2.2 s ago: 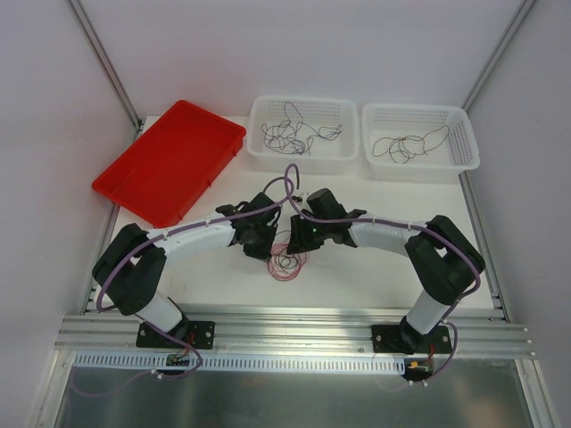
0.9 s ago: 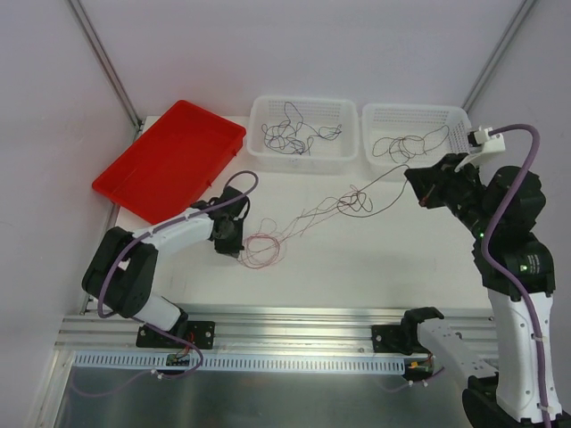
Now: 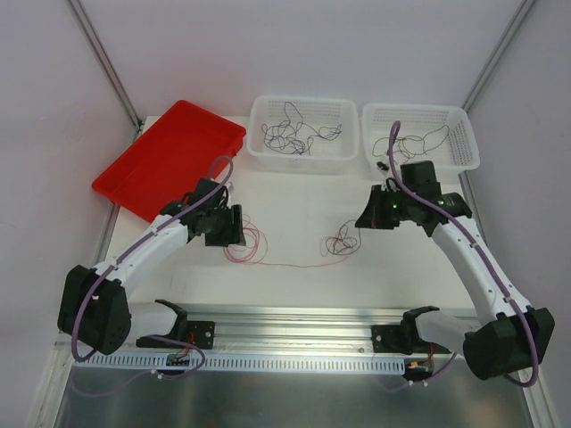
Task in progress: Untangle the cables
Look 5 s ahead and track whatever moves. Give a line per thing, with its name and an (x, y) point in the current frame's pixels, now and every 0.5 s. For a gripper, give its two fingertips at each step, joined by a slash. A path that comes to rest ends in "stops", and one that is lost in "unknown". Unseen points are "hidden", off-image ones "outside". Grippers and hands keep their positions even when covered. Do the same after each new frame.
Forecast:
dark brown cable: (344, 239) (326, 247) (320, 245) (314, 242) (296, 225) (294, 221) (288, 220) (281, 204) (294, 190) (306, 188) (301, 215)
thin red cable: (281, 247) (272, 256) (272, 256) (272, 256) (272, 252) (272, 252) (268, 251) (268, 246) (272, 241) (282, 233) (275, 234)
thin red cable: (244, 244) (243, 246) (243, 246) (243, 246) (243, 246) (243, 246) (243, 245) (243, 243) (245, 241) (257, 237) (264, 235)
robot's left gripper: (228, 244)/(244, 242) (268, 231)/(290, 238) (296, 229)/(314, 241) (312, 226)/(313, 227) (290, 213)/(291, 213) (286, 209)/(287, 209) (284, 206)/(285, 206) (243, 184)/(244, 184) (207, 182)/(209, 182) (205, 194)/(206, 194) (241, 208)/(242, 208)
robot's right gripper: (357, 224)/(357, 224) (337, 226)/(337, 226) (328, 225)/(328, 225) (323, 227)/(328, 223) (330, 226)/(339, 221) (306, 232)/(316, 228) (295, 235)/(298, 233) (313, 220)/(313, 220) (357, 211)/(357, 211) (387, 170)/(387, 170) (362, 234)/(362, 234)

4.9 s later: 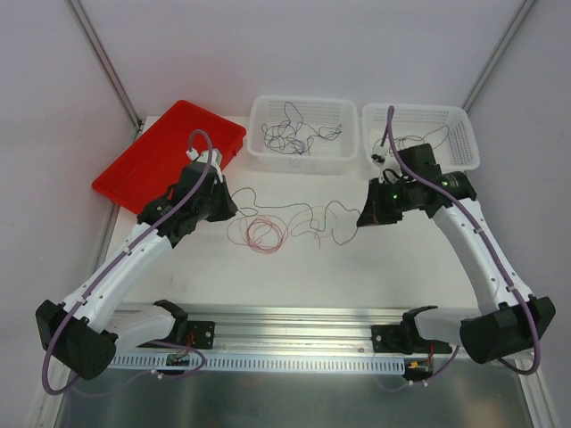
dark brown cable: (299, 214) (312, 218) (315, 230) (319, 239) (321, 239) (321, 244) (330, 232) (346, 219) (349, 218) (349, 235) (352, 238)
thin red cable: (273, 233) (284, 239) (275, 246) (278, 250) (282, 249) (274, 225) (266, 232) (270, 238) stops
robot's left gripper: (235, 207)/(236, 207) (249, 211)/(250, 211) (268, 204)/(284, 206) (282, 237)/(301, 244) (306, 250)/(316, 253) (287, 215)/(288, 215) (257, 231)/(258, 231) (250, 238)/(251, 238) (243, 247)/(244, 247) (245, 249)/(246, 249) (246, 252)/(247, 252)
robot's right gripper: (359, 223)/(359, 223) (374, 229)/(374, 229) (350, 229)/(350, 229) (344, 237)/(344, 237) (345, 238)/(345, 238) (354, 249)/(354, 249) (368, 229)/(368, 229) (392, 190)/(392, 190) (383, 220)/(383, 220) (358, 224)/(374, 223) (327, 228)/(339, 222)

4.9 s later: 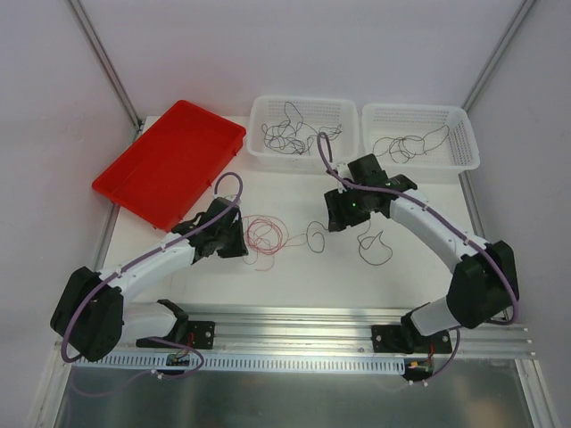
dark brown cable: (352, 238) (352, 239) (345, 237) (362, 193) (365, 204) (371, 205) (391, 196) (422, 187) (407, 220) (404, 246) (404, 252)
thin red cable: (269, 241) (269, 241) (268, 242) (277, 234) (283, 232) (302, 238) (304, 242) (291, 239) (297, 226) (299, 222) (299, 221)
thin red cable: (265, 235) (265, 235) (265, 235) (285, 226) (292, 223) (297, 222) (302, 222) (307, 223) stops
robot's left gripper: (246, 252)/(247, 252) (248, 252)/(248, 252) (246, 253)/(246, 253) (242, 258)/(243, 258) (244, 259)/(245, 259) (294, 259)/(294, 260) (292, 282)/(293, 283) (232, 260)/(232, 260) (248, 217)/(250, 217) (241, 203)/(267, 205) (220, 203)/(251, 209)
robot's right gripper: (330, 229)/(344, 223) (315, 229)/(327, 221) (317, 223)/(317, 223) (372, 158)/(372, 158) (373, 186)/(373, 186) (387, 162)/(387, 162) (404, 158)/(404, 158) (448, 151)/(448, 151) (409, 197)/(409, 197) (406, 234)/(430, 251) (410, 236)/(436, 254)

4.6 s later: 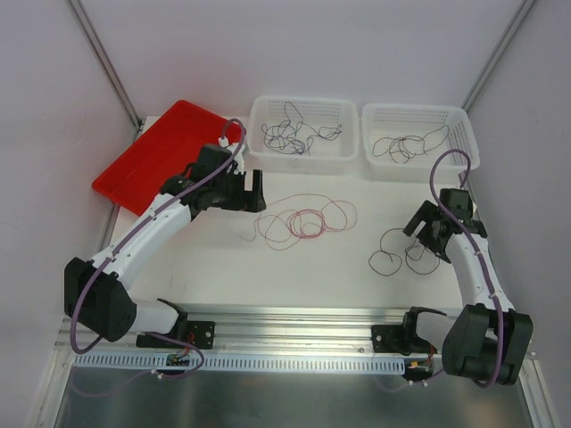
dark brown cable: (404, 252) (404, 252) (412, 243) (431, 186) (431, 133) (411, 145) (409, 146) stops
thin red cable: (299, 221) (299, 221) (299, 221) (299, 221) (299, 221) (299, 221) (299, 221) (299, 221) (299, 221) (300, 235) (297, 237)
thin red cable: (308, 223) (308, 223) (308, 223) (308, 223) (308, 223) (308, 223) (308, 223) (308, 223) (308, 223) (325, 253) (325, 261)
robot's left gripper: (237, 202)/(265, 206) (218, 203)/(249, 209) (213, 201)/(245, 207) (213, 200)/(245, 207) (213, 201)/(245, 207) (214, 204)/(246, 211) (222, 209)/(252, 214) (231, 239)/(260, 239) (229, 256)/(258, 253) (245, 226)/(273, 225) (259, 217)/(284, 218)
robot's right gripper: (410, 235)/(437, 253) (408, 237)/(433, 254) (417, 247)/(417, 247) (436, 182)/(436, 182) (456, 106)/(456, 106) (419, 113)/(439, 124) (388, 135)/(414, 141) (314, 227)/(337, 225) (300, 233)/(312, 231) (330, 261)/(332, 261) (337, 266)/(339, 265)

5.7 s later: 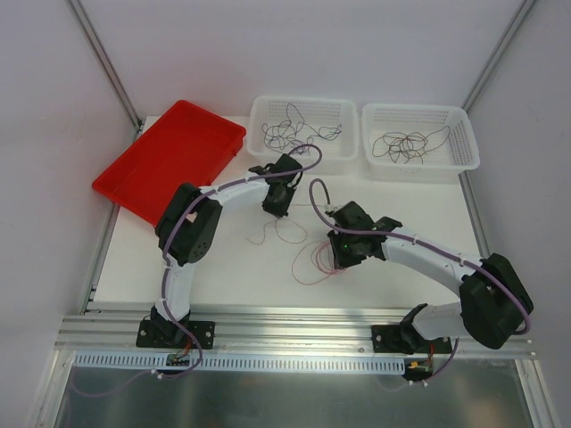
thin red cable: (300, 236) (294, 221) (278, 207) (264, 211) (259, 217) (258, 218) (271, 216) (284, 215) (281, 220) (278, 234) (277, 240)
thin red cable: (324, 261) (316, 257) (304, 251) (290, 244) (288, 245) (308, 241) (363, 235) (406, 232) (399, 231) (379, 240) (367, 247)
robot's left gripper: (279, 216)/(281, 216) (261, 181)/(262, 181) (229, 140)/(230, 140) (231, 165)/(233, 165) (222, 182)/(223, 182) (215, 185)/(216, 185) (186, 181)/(187, 181) (151, 186)/(153, 186) (139, 187)/(140, 187) (200, 226)/(212, 225) (262, 217)/(287, 222)
robot's right gripper: (335, 266)/(337, 266) (344, 273)/(346, 273) (345, 272)/(347, 272) (315, 245)/(334, 243) (286, 240)/(307, 235) (302, 236)/(303, 236) (397, 231)/(397, 231) (435, 229)/(435, 229) (434, 226)/(434, 226) (393, 232)/(393, 232) (379, 237)/(379, 237)

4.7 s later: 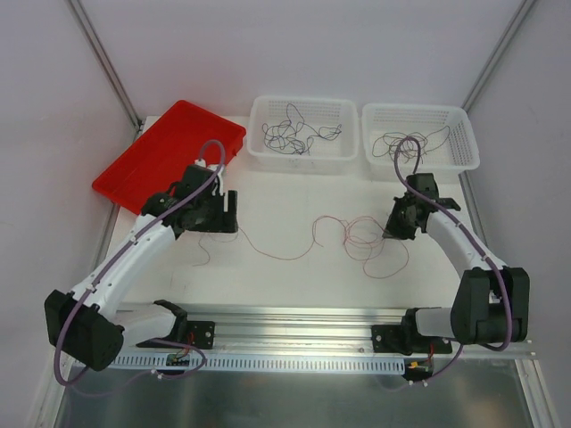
thin red cable: (277, 240) (277, 241) (277, 241) (275, 238) (263, 229) (242, 223) (229, 236) (217, 247) (221, 246) (224, 237) (225, 230)
thin red cable: (370, 245) (366, 248) (365, 250) (365, 251) (369, 255) (377, 262) stops
robot's left gripper: (213, 226)/(237, 227) (282, 216)/(305, 221) (309, 222)/(318, 223) (307, 227)/(308, 227) (242, 192)/(243, 192) (177, 181)/(178, 181) (190, 202)/(191, 202) (199, 247)/(210, 240) (195, 248)/(217, 235) (202, 235)/(207, 231) (211, 234)/(212, 234)
robot's right gripper: (385, 235)/(385, 235) (378, 238)/(378, 238) (377, 238)/(377, 238) (377, 244)/(377, 244) (380, 247)/(380, 247) (386, 251)/(386, 251) (385, 251)/(385, 251) (380, 251)/(385, 253) (372, 234)/(389, 238) (368, 231)/(395, 235) (369, 233)/(396, 237)

